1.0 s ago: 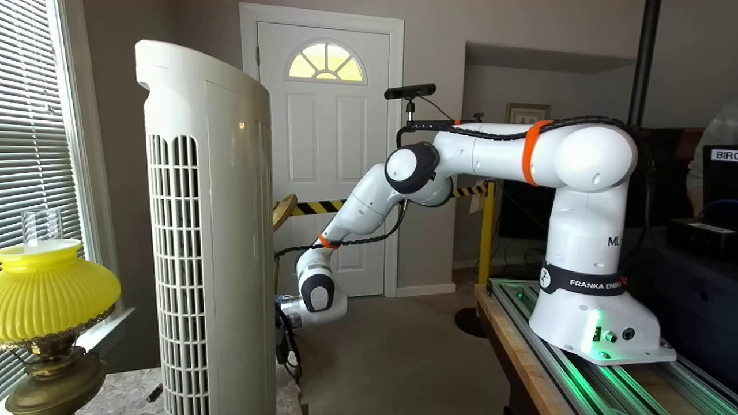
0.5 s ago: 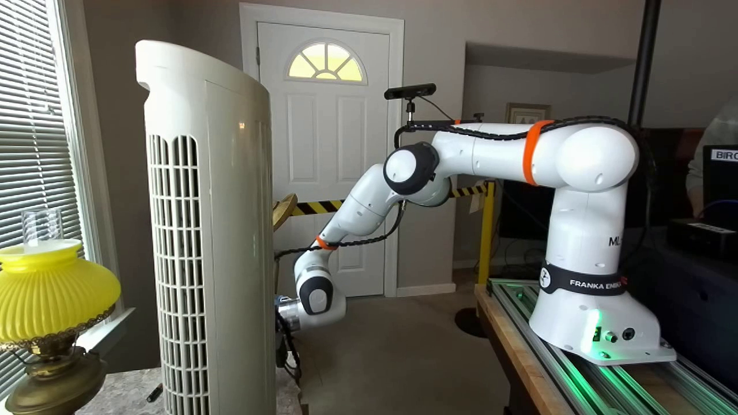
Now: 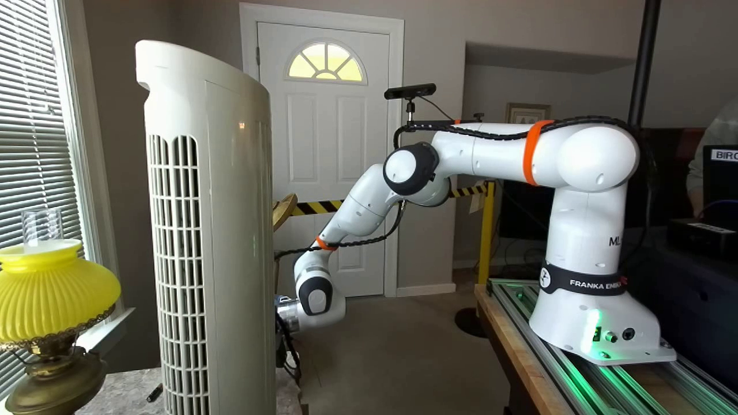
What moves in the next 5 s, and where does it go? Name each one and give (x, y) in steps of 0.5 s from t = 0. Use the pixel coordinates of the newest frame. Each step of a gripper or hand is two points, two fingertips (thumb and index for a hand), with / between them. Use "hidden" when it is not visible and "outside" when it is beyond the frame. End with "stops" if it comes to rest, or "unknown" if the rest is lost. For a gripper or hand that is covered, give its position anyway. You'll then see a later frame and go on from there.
gripper: (206, 338)/(204, 335) (205, 337)/(202, 334) (204, 334)/(202, 332) (204, 334)/(202, 332) (204, 332)/(202, 330) (204, 330)/(203, 329) (205, 329)/(203, 329) (205, 329)/(204, 328) (206, 327)/(205, 326) (213, 306)/(211, 303) (230, 283)/(227, 278)

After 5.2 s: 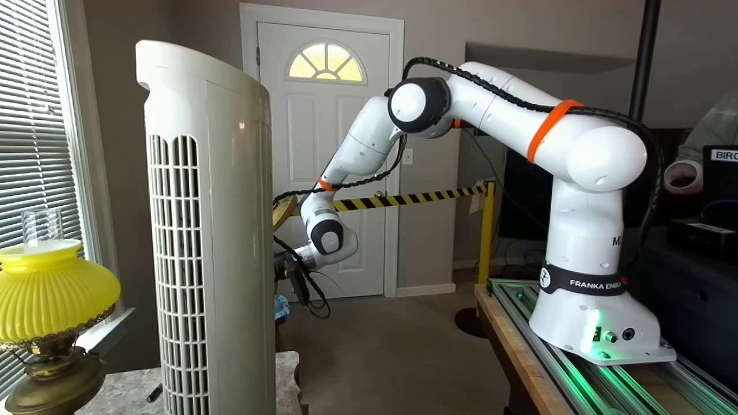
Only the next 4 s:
human hand: (676, 169)/(668, 184) (678, 191)/(668, 207) (679, 198)/(669, 212) (680, 203)/(670, 215) (680, 201)/(671, 214) (681, 183)/(671, 197) (692, 130)/(682, 146) (700, 100)/(700, 116) (705, 86)/(712, 103)
gripper: (232, 289)/(229, 284) (245, 325)/(240, 320) (269, 350)/(263, 346) (275, 352)/(268, 350) (282, 360)/(274, 359) (288, 358)/(264, 356) (282, 336)/(254, 333) (280, 309)/(257, 306) (310, 286)/(293, 285)

